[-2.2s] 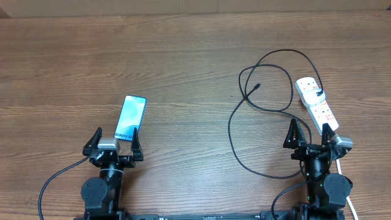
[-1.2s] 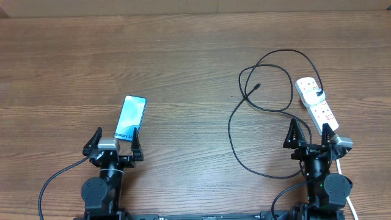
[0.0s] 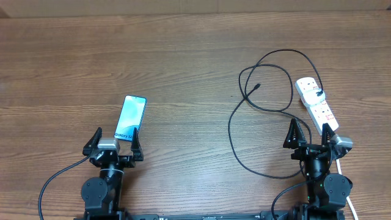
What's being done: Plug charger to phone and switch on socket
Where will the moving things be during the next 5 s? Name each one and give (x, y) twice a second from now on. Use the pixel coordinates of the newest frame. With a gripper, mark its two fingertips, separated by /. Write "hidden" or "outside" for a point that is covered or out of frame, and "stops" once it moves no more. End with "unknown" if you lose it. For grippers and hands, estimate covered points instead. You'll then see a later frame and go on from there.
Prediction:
robot's left gripper: (102, 129)/(135, 129) (102, 129)/(135, 129) (102, 129)/(135, 129) (102, 129)/(135, 129) (102, 129)/(135, 129) (102, 129)/(135, 129) (114, 121)/(147, 129) (105, 117)/(139, 126) (80, 99)/(122, 102) (81, 83)/(122, 80) (92, 90)/(128, 89)

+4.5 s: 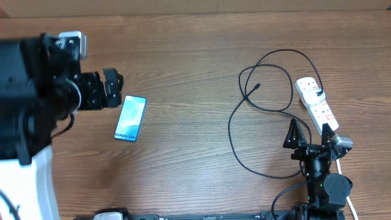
robot's left gripper: (81, 83)/(122, 80) (92, 90)/(128, 89) (107, 109)/(138, 112) (113, 115)/(142, 118) (115, 112)/(143, 116) (116, 119)/(143, 123) (116, 120)/(143, 123) (118, 126)/(139, 129) (119, 127)/(140, 128) (129, 128)/(148, 122) (128, 127)/(150, 120)

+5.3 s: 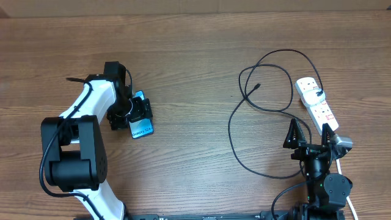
blue-screen smartphone: (139, 114) (139, 115) (139, 115) (139, 115) (139, 115) (139, 115) (139, 115) (140, 115) (142, 114) (145, 111) (148, 108)
robot's left gripper: (128, 127)/(152, 118) (128, 124)/(153, 115) (127, 118)/(152, 110) (126, 118)/(151, 109) (126, 119)/(151, 112) (124, 122)/(150, 115) (128, 123)/(153, 116) (131, 123)/(152, 116) (133, 125)/(153, 119) (139, 127)/(159, 122) (137, 114)/(157, 109)

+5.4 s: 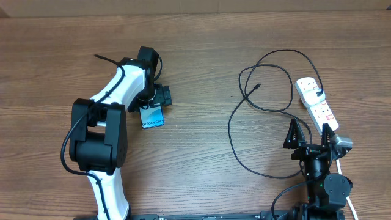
blue-screen smartphone: (150, 106) (152, 106) (153, 106) (161, 100) (183, 99) (200, 88) (204, 86) (203, 88) (194, 96) (187, 89) (183, 85)
robot's left gripper: (139, 110)/(165, 105) (141, 109)/(162, 105) (143, 112)/(162, 109) (151, 105)/(170, 99) (180, 106)/(196, 96) (201, 94)/(208, 78) (202, 94)/(208, 73) (201, 95)/(208, 74) (189, 104)/(202, 89) (180, 94)/(196, 83) (175, 92)/(191, 82)
robot's right gripper: (295, 120)/(324, 124) (295, 120)/(324, 124) (295, 120)/(324, 124) (295, 120)/(324, 124) (295, 120)/(324, 124) (295, 120)/(324, 124) (295, 120)/(324, 124) (295, 120)/(324, 124) (295, 120)/(324, 124) (293, 120)/(321, 124) (259, 143)/(271, 133)

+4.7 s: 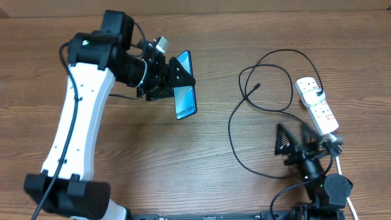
robot's left gripper: (176, 92)/(192, 82) (175, 92)/(191, 82) (175, 92)/(191, 82) (175, 92)/(191, 82) (175, 92)/(191, 83) (175, 92)/(191, 81) (176, 91)/(191, 75) (177, 88)/(191, 70) stops
robot's right gripper: (278, 126)/(298, 124) (258, 143)/(270, 134) (253, 114)/(268, 117) (239, 89)/(258, 94) (250, 84)/(269, 99) (252, 101)/(275, 112) (216, 114)/(238, 107) (179, 110)/(203, 100) (174, 91)/(193, 85) (178, 89)/(186, 86) (181, 88)/(185, 87)

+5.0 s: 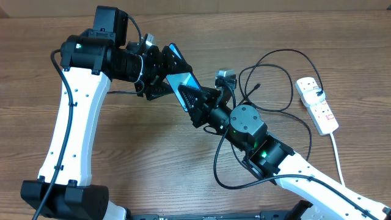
blue-screen smartphone: (183, 78) (179, 80) (183, 75) (179, 78) (175, 87) (172, 87) (168, 90) (169, 92) (163, 94) (162, 96) (162, 99)
robot's left gripper: (175, 88)/(190, 70) (167, 88)/(188, 64) (104, 106)/(131, 88) (59, 192)/(90, 166) (138, 104)/(142, 88) (159, 106)/(160, 94) (154, 98)/(154, 93) (158, 97)/(156, 85) (159, 94)/(157, 84) (160, 92)/(160, 89) (160, 91)/(160, 90)
robot's right gripper: (181, 88)/(185, 87) (180, 87)/(183, 87) (195, 78)/(195, 78) (191, 81)/(191, 81) (189, 92)/(189, 92) (185, 91)/(185, 91) (180, 94)/(180, 94) (182, 95)/(182, 95) (174, 98)/(174, 98) (174, 101)/(174, 101) (173, 93)/(176, 109)

